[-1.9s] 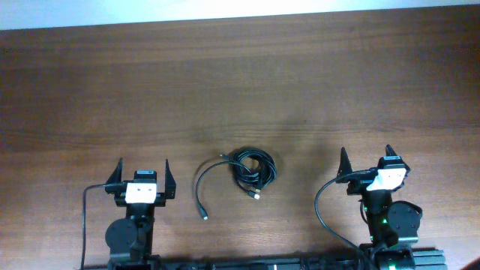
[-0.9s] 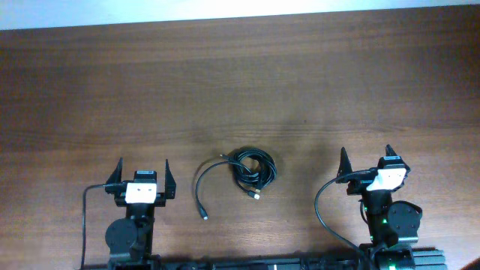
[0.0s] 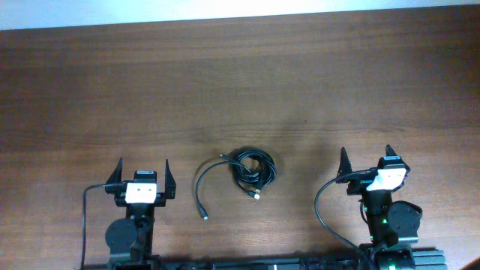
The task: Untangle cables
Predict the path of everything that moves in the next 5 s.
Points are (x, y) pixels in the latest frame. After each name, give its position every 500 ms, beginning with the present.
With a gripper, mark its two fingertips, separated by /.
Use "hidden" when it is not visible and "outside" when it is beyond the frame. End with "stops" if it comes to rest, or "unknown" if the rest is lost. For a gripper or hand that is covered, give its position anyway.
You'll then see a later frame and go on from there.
tangled black cable bundle: (247, 171) (247, 171) (247, 171) (247, 171) (247, 171) (248, 172) (248, 157) (248, 144) stops
robot's left gripper: (123, 159)/(165, 161) (125, 154)/(168, 157) (131, 148)/(176, 158) (163, 135)/(198, 146) (183, 143)/(208, 142) (219, 181)/(243, 170) (240, 172)/(241, 171) (235, 138)/(237, 139) (236, 138)/(248, 149) (217, 147)/(250, 140) (226, 143)/(243, 144)

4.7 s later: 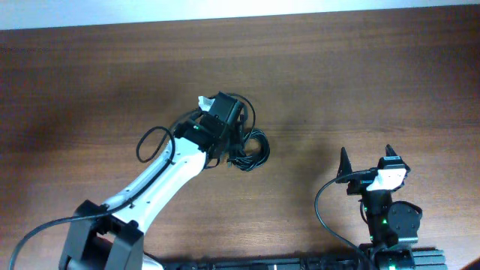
tangled black cable bundle: (249, 146) (248, 146) (236, 151) (231, 144) (231, 143) (241, 138) (250, 141) (254, 151) (260, 137) (270, 117) (273, 114)
robot's left gripper: (214, 139)/(235, 135) (237, 147)/(241, 148) (225, 147)/(226, 148) (212, 140)/(213, 140) (212, 140)/(213, 140) (219, 139)/(220, 139) (241, 138)/(242, 139) (242, 143)/(243, 144) (197, 116)/(235, 124) (211, 140)/(242, 121) (247, 135)/(272, 120)
robot's right gripper: (344, 148)/(384, 146) (344, 148)/(384, 146) (344, 148)/(384, 146) (325, 155)/(344, 153) (311, 164)/(332, 160) (294, 143)/(302, 142) (254, 158)/(263, 157) (256, 155)/(262, 154) (267, 142)/(267, 142) (281, 121)/(281, 121) (277, 118)/(277, 119)

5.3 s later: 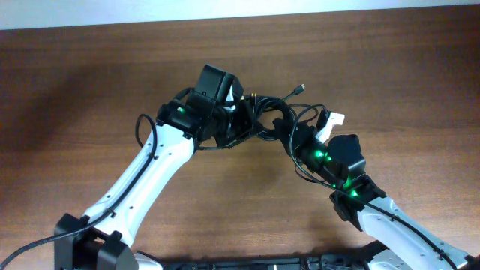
tangled black cable bundle: (272, 116) (227, 128) (246, 139) (257, 150) (244, 134) (240, 126) (250, 130) (254, 129) (246, 126) (245, 124) (253, 126)
robot's left gripper: (258, 130)/(259, 129) (210, 131)/(211, 131) (235, 137)/(236, 138) (244, 145)/(245, 146) (221, 117)/(223, 118) (224, 125)/(226, 125) (245, 130)/(246, 130) (241, 119)/(242, 119) (227, 116)/(229, 116) (232, 109)/(233, 110) (252, 116)/(253, 117)
robot's right gripper: (275, 122)/(276, 123) (280, 126)/(292, 116) (253, 142)/(268, 129) (261, 142)/(261, 141) (249, 166)/(269, 150) (246, 135)/(255, 127) (257, 131)/(270, 124) (266, 139)/(266, 139) (269, 134)/(270, 134) (249, 135)/(262, 127) (263, 127)/(264, 127)

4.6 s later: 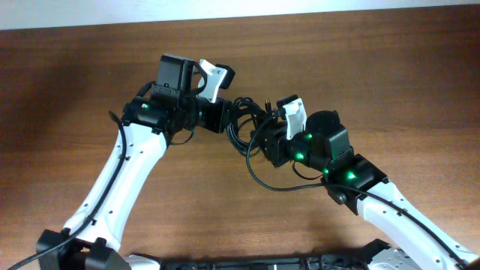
tangled black cable bundle: (247, 126) (254, 126) (248, 123) (248, 123) (255, 128) (244, 130) (232, 124) (236, 125) (247, 134) (256, 142) (259, 143)
robot's left gripper: (239, 112)/(240, 113) (249, 115)/(250, 116) (212, 99)/(213, 99) (244, 113)/(245, 113) (260, 116)/(261, 116) (237, 107)/(239, 106) (195, 92)/(196, 92) (241, 121)/(242, 122) (215, 116)/(229, 121) (233, 120)/(247, 127) (243, 127)/(256, 135)
robot's right gripper: (252, 133)/(263, 128) (263, 129)/(264, 128) (264, 132)/(271, 128) (261, 124)/(268, 121) (266, 121)/(266, 121) (267, 130)/(267, 130) (250, 142)/(251, 141) (243, 146)/(269, 134) (263, 133)/(263, 133) (265, 142)/(265, 142) (267, 147)/(267, 147)

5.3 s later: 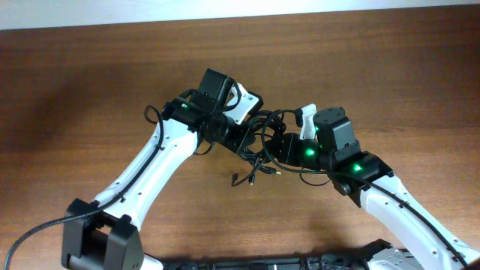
tangled black cable bundle: (261, 142) (248, 126) (242, 119) (250, 123) (266, 132) (256, 129) (292, 152) (288, 152) (290, 155) (300, 160) (275, 144)
robot's left gripper: (249, 137)/(252, 139) (228, 123)/(233, 123) (227, 122)/(231, 121) (240, 122)/(244, 123) (268, 143)/(271, 145) (242, 126)/(244, 127) (285, 159)/(286, 161) (276, 153)/(277, 155) (279, 156)/(280, 159) (289, 167)/(289, 169) (263, 152)/(265, 154)
robot's right gripper: (267, 146)/(267, 146) (256, 149)/(280, 154) (247, 149)/(249, 149) (258, 138)/(258, 137) (269, 128)/(270, 129) (275, 138)/(301, 128) (298, 120)/(333, 111) (303, 128)/(323, 117) (302, 123)/(316, 109) (343, 106)/(368, 114) (330, 134)/(349, 146)

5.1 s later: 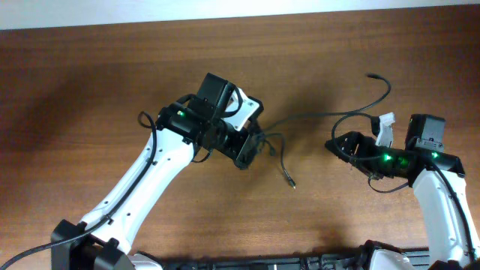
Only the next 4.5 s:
tangled black cable bundle: (269, 140) (277, 166) (276, 170) (270, 163) (273, 161) (285, 163) (291, 156) (294, 145) (298, 143) (275, 128)
robot's left gripper: (249, 145)/(252, 147) (261, 167)/(262, 170) (269, 172)/(269, 175) (261, 162)/(262, 165) (266, 149)/(266, 152) (284, 164)/(284, 167) (265, 138)/(274, 152) (259, 151)/(270, 152) (269, 152)/(276, 152) (216, 112)/(216, 112)
robot's right gripper: (327, 145)/(346, 159) (319, 149)/(330, 140) (286, 167)/(292, 144) (290, 158)/(301, 136) (290, 161)/(306, 143) (284, 151)/(292, 135) (299, 133)/(299, 133) (301, 131)/(301, 131) (302, 131)/(302, 130) (299, 136)/(299, 136)

